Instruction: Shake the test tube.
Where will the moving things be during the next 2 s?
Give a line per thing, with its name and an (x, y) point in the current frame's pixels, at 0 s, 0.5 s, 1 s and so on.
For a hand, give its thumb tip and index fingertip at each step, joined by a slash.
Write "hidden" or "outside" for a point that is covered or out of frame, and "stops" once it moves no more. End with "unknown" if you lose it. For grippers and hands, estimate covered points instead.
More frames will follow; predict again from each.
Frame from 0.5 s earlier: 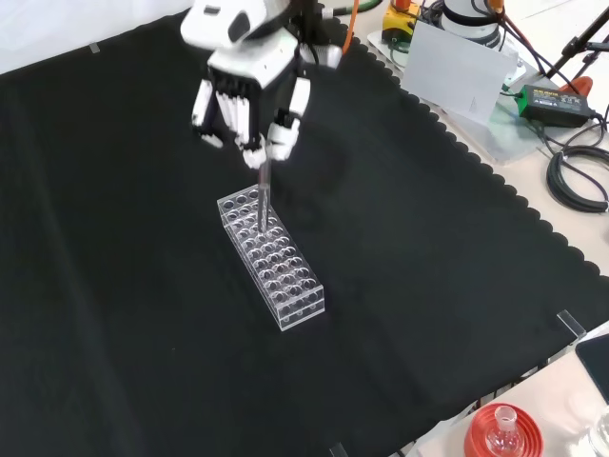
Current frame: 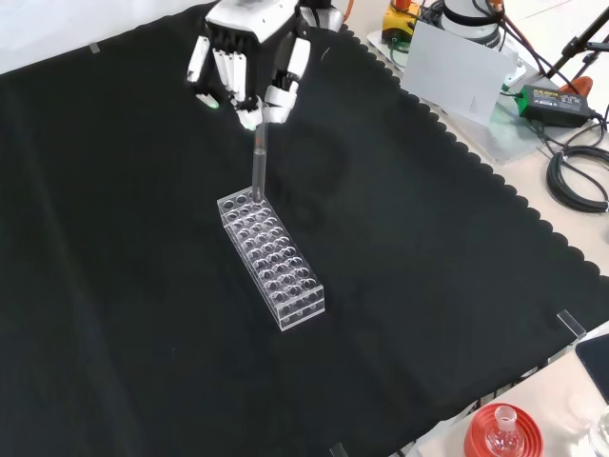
clear test tube: (260, 154) (245, 134) (271, 153) (303, 169) (254, 137)
white five-fingered robot hand: (267, 114)/(254, 122) (252, 99)/(238, 106) (278, 113)/(265, 121) (311, 130)/(298, 139) (263, 105)/(248, 111)

